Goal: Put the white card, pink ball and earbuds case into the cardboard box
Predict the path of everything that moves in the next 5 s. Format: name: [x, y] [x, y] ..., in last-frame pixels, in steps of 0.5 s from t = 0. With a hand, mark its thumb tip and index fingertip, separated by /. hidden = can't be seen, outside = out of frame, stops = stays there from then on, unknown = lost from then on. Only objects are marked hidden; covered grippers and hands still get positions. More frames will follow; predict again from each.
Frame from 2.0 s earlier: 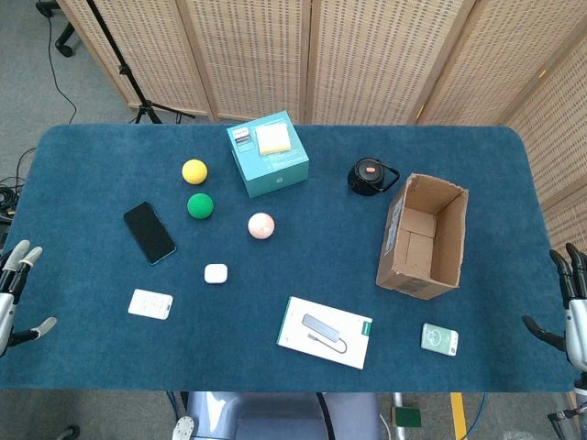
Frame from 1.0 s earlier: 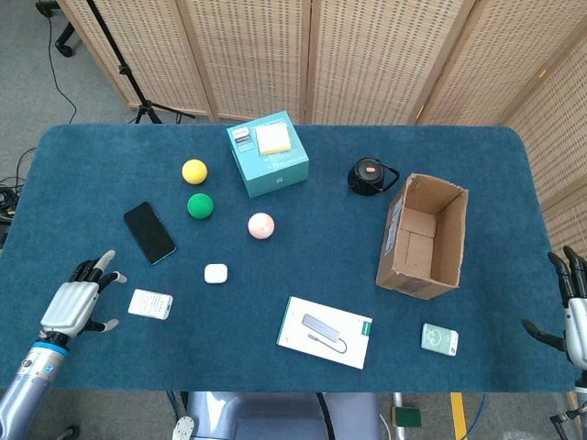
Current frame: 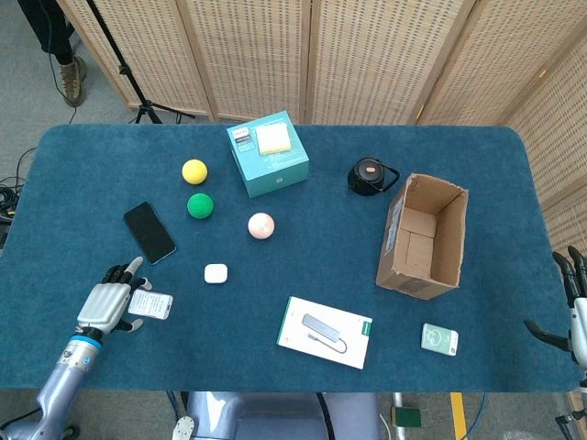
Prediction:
white card: [150, 304] [150, 305] [150, 308] [154, 307] [221, 275] [279, 303] [308, 320] [317, 331] stops
left robot hand: [142, 322]/[150, 288] [145, 321]/[154, 290] [145, 322]/[153, 293] [150, 320]/[158, 292] [215, 288]/[228, 260] [270, 313]/[287, 289] [296, 327]/[317, 303] [297, 335]/[324, 297] [248, 309]/[274, 250] [129, 287]/[123, 217] [68, 280]/[45, 205]
right robot hand: [526, 322]/[554, 253] [526, 322]/[554, 253] [526, 321]/[555, 253] [526, 321]/[556, 253] [530, 319]/[562, 250] [530, 318]/[563, 249] [533, 317]/[566, 248] [532, 317]/[564, 249] [523, 317]/[552, 250] [482, 319]/[494, 251] [404, 329]/[385, 274]

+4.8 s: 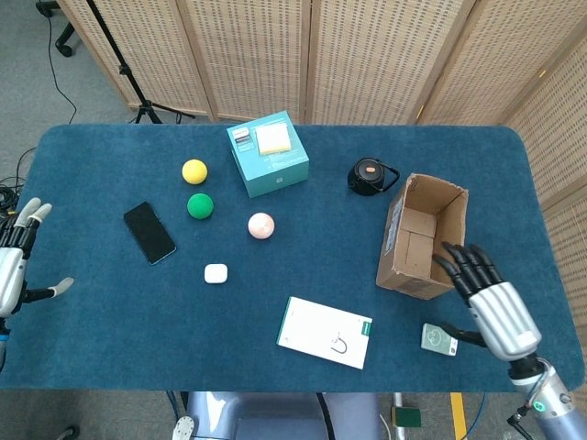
white card: [319, 331] [319, 331] [319, 331] [319, 331] hidden hidden hidden [304, 320] [342, 263] [405, 216] [428, 217]
left robot hand: [72, 280]/[50, 205] [61, 280]/[36, 204] [63, 281]/[39, 205] [65, 282]/[42, 207] [66, 283]/[44, 208] stops
right robot hand: [440, 325]/[434, 256] [349, 335]/[313, 302] [339, 342]/[308, 308] [330, 347]/[301, 313] [323, 346]/[292, 317] [319, 344]/[289, 319] [317, 342]/[291, 319] [314, 334]/[289, 308] [354, 278]/[330, 241] [417, 240]/[400, 188] [436, 244]/[426, 188]

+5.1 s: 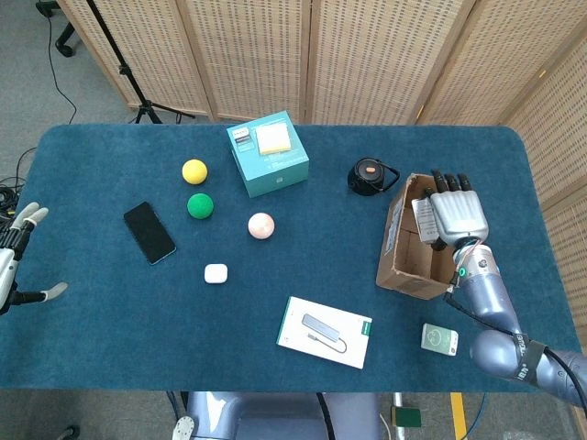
white card: [427, 220] [406, 231] stops
pink ball: [261, 225] [261, 225] [261, 225] [261, 225] [261, 225] [261, 225] [261, 225] [266, 228] [262, 218] [319, 174] [420, 208]
left robot hand: [67, 284]/[48, 209] [66, 284]/[47, 209] [69, 286]/[50, 211] [64, 285]/[43, 209] [59, 281]/[36, 206] [58, 280]/[37, 206] [53, 279]/[29, 206] [54, 278]/[31, 207] [59, 280]/[39, 209] [71, 287]/[57, 214] [73, 285]/[59, 211]
right robot hand: [435, 247]/[426, 191] [433, 246]/[425, 179] [426, 246]/[410, 175] [364, 261]/[332, 200] [309, 258]/[272, 203] [280, 253]/[249, 203] [271, 250]/[246, 209] [267, 245]/[249, 215] [262, 235]/[245, 204] [316, 192]/[302, 162] [415, 225]/[405, 196]

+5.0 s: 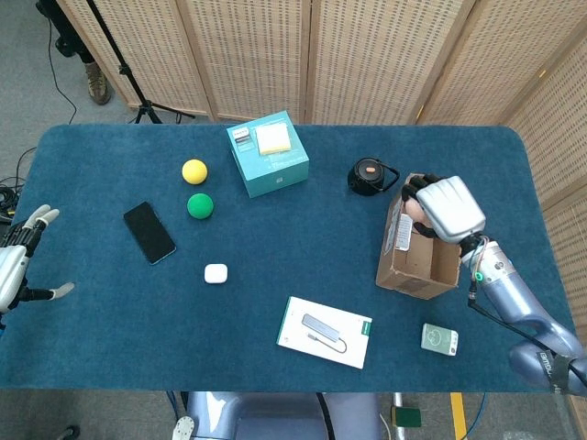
pink ball: [420, 208] [435, 225] [426, 240] [414, 259] [416, 254] [413, 257] stops
white earbuds case: [216, 273] [216, 273] [216, 273] [216, 273] [216, 273] [216, 273] [216, 273] [215, 276] [221, 272] [283, 301] [317, 330]
left robot hand: [73, 285]/[59, 211] [72, 286]/[57, 212] [75, 288]/[62, 214] [122, 288]/[127, 219] [172, 291]/[185, 242] [210, 291]/[219, 254] [213, 289]/[220, 258] [215, 289]/[220, 266] [221, 285]/[228, 262] [275, 310]/[297, 292] [316, 337]/[334, 322]
right robot hand: [415, 225]/[405, 196] [429, 240]/[421, 213] [436, 242]/[420, 178] [496, 273]/[497, 203] [513, 305]/[535, 238] [511, 306]/[535, 238] [515, 303]/[539, 236] [516, 303]/[543, 236] [517, 303]/[545, 235] [513, 303]/[538, 236] [517, 301]/[544, 233]

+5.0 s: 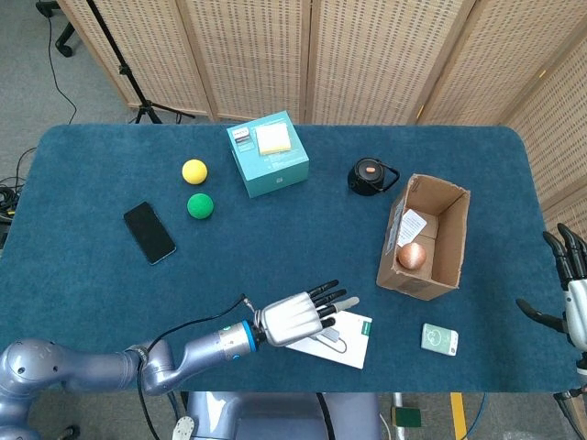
white earbuds case: [317, 330] [318, 333] [319, 335] [319, 335] [319, 335] [319, 335] [320, 335] [322, 337] [328, 328] [351, 269] [394, 228]
left robot hand: [316, 337]/[334, 322] [310, 325]/[344, 303] [265, 299]/[301, 261] [150, 275]/[157, 211] [68, 281]/[43, 207] [62, 282]/[35, 207] [63, 282]/[36, 207] [64, 282]/[38, 208] [65, 282]/[39, 207] [66, 283]/[41, 208] [69, 283]/[45, 208]
right robot hand: [517, 301]/[544, 233] [517, 301]/[544, 233] [512, 304]/[534, 236] [477, 314]/[476, 250] [412, 333]/[377, 280] [361, 348]/[317, 308] [334, 348]/[303, 319] [332, 348]/[306, 323] [337, 340]/[312, 315] [359, 285]/[338, 255] [399, 245]/[385, 211]

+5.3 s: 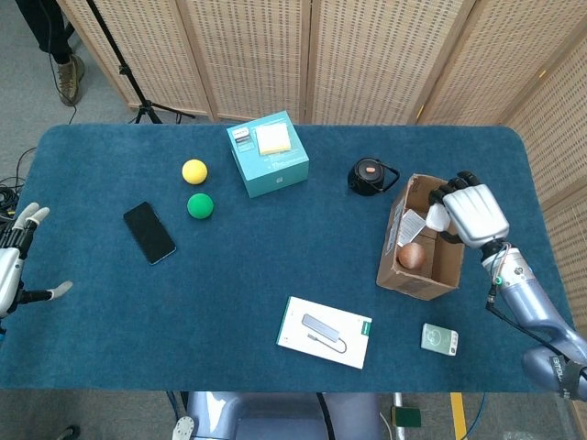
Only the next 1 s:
white earbuds case: [438, 217] [432, 237] [426, 243]
right robot hand: [441, 234]/[431, 201] [440, 241]/[424, 185] [470, 261]/[467, 193]

